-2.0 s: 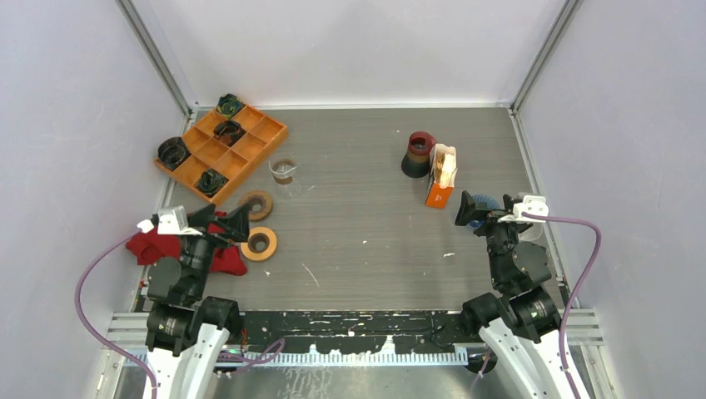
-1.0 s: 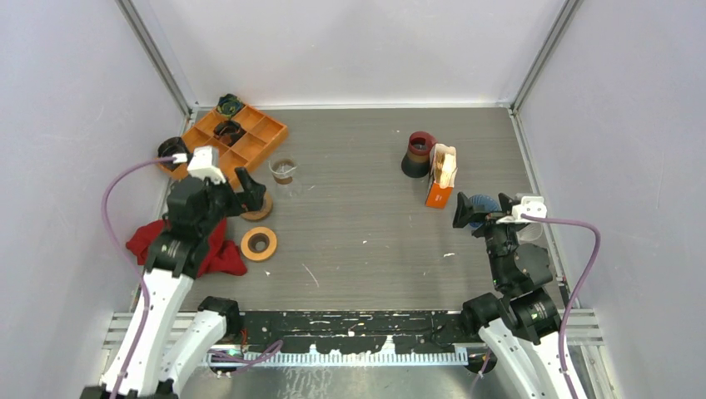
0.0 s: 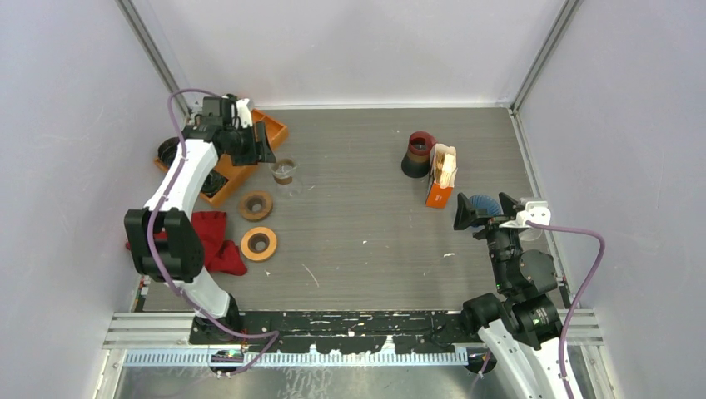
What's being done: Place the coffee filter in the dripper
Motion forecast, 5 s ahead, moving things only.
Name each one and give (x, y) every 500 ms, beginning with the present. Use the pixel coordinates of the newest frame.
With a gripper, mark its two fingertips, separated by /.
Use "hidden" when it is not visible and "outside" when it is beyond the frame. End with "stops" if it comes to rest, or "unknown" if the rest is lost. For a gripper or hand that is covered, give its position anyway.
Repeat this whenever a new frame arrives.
glass carafe: (285, 176) (285, 176) (286, 177) (300, 190) (317, 210) (325, 217) stops
robot's left gripper: (258, 163)/(274, 160) (266, 167)/(274, 166) (274, 168)/(277, 168) (288, 177)/(289, 177) (304, 204)/(305, 204) (311, 210)/(312, 210) (313, 212)/(315, 212) (304, 208)/(320, 208) (269, 198)/(302, 194) (238, 208)/(271, 199) (231, 216)/(255, 202)

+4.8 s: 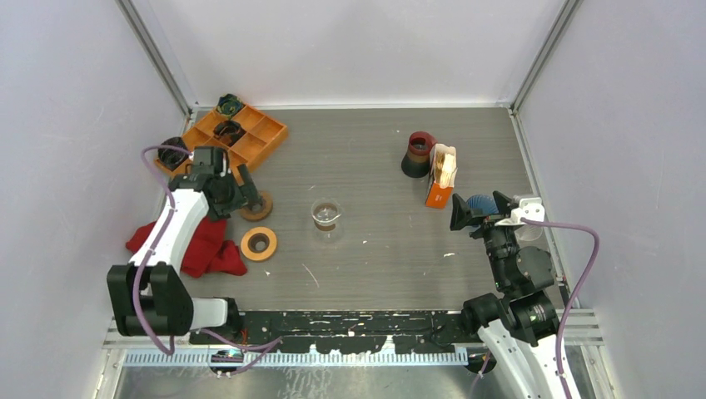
dark wooden ring: (256, 205) (256, 205) (256, 205) (256, 205) (259, 204) (270, 196) (291, 192) (314, 197) (324, 203) stops
robot's left gripper: (230, 215)/(258, 201) (233, 213)/(252, 200) (236, 211)/(251, 202) (240, 213)/(251, 207) (246, 212)/(253, 207) (253, 203)/(261, 199) (276, 194)/(284, 191) (297, 198)/(306, 198) (308, 201)/(318, 202) stops

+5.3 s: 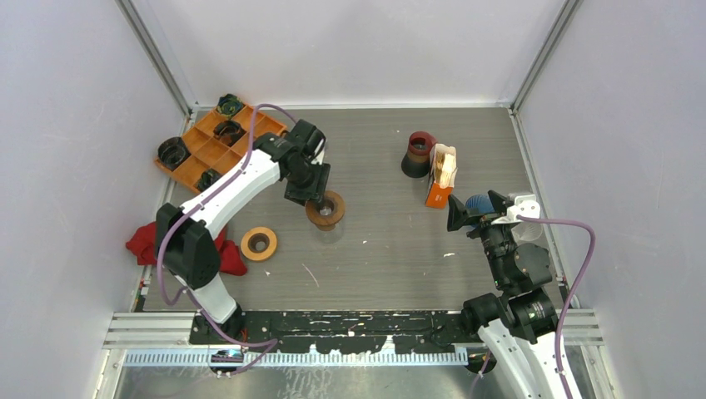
blue ribbed dripper: (482, 212) (482, 212) (482, 212) (482, 212) (482, 212) (480, 211) (476, 211) (468, 218) (449, 207) (423, 184) (376, 178)
robot's left gripper: (306, 204)/(322, 207) (282, 196)/(309, 199) (242, 197)/(279, 200) (229, 200)/(267, 203) (227, 202)/(265, 203) (228, 203)/(266, 203) (230, 203)/(267, 204) (232, 204)/(269, 205) (236, 204)/(272, 205) (245, 204)/(279, 205) (246, 204)/(280, 206)
robot's right gripper: (451, 193)/(488, 189) (449, 190)/(486, 188) (446, 192)/(482, 193) (476, 194)/(507, 209) (485, 213)/(500, 228) (485, 219)/(494, 233) (488, 223)/(489, 226) (485, 229)/(485, 229) (464, 216)/(465, 216) (436, 189)/(437, 189) (388, 176)/(388, 176)

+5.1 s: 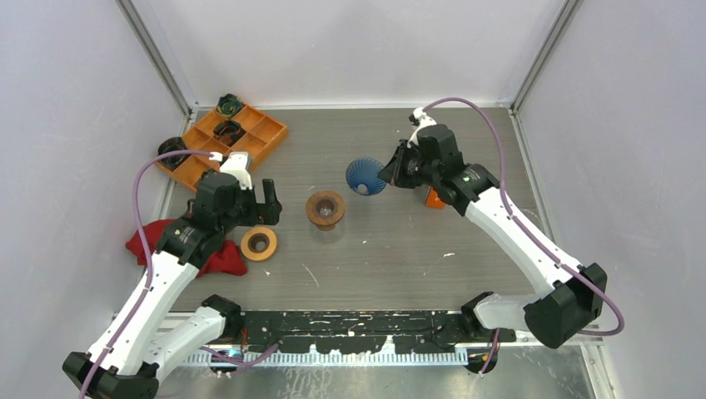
blue ribbed dripper: (366, 176) (339, 182) (325, 190) (323, 197) stops
robot's left gripper: (245, 204)/(280, 205) (241, 204)/(276, 203) (240, 204)/(274, 203) (243, 204)/(276, 203) (264, 200)/(289, 197) (289, 195)/(301, 191) (304, 199)/(308, 197) (309, 199)/(311, 198) (309, 200)/(311, 199) (308, 199)/(313, 198) (303, 192)/(318, 190)
robot's right gripper: (380, 175)/(381, 175) (351, 174)/(351, 174) (338, 188)/(339, 188) (338, 192)/(338, 191) (337, 192)/(337, 192) (337, 192)/(337, 192) (336, 192)/(337, 192) (336, 193)/(337, 192) (336, 193)/(337, 193) (336, 192)/(337, 192) (330, 183)/(341, 180)

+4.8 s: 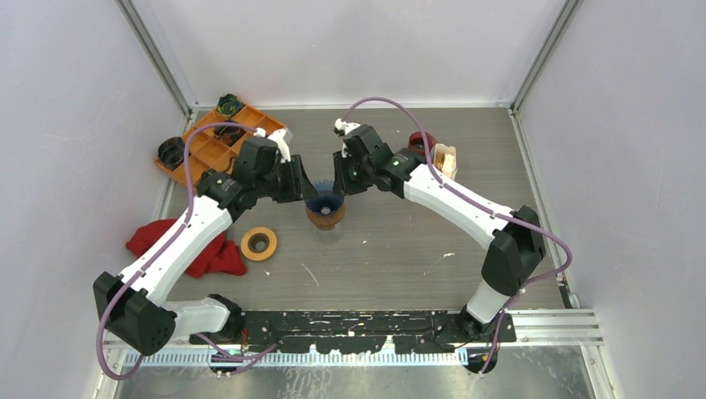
robot's left gripper: (306, 194)/(316, 192) (290, 190)/(313, 188) (255, 182)/(290, 181) (237, 184)/(274, 186) (230, 188)/(267, 190) stops
robot's right gripper: (335, 190)/(340, 188) (333, 176)/(350, 171) (386, 155)/(409, 152) (427, 148)/(450, 149) (446, 150)/(454, 150) (445, 150)/(449, 151) (444, 149)/(448, 150) (446, 151)/(448, 151) (446, 151)/(446, 151) (446, 144)/(446, 144) (446, 143)/(448, 143)

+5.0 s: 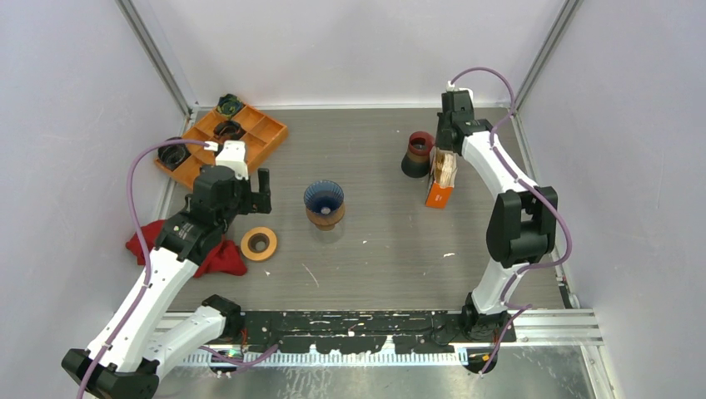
robot's right gripper: (445, 145)/(448, 145) (443, 153)/(445, 153) (441, 156)/(443, 156) (444, 158)/(447, 158) (445, 158)/(449, 158) (451, 159)/(455, 160) (449, 159)/(454, 160) stops

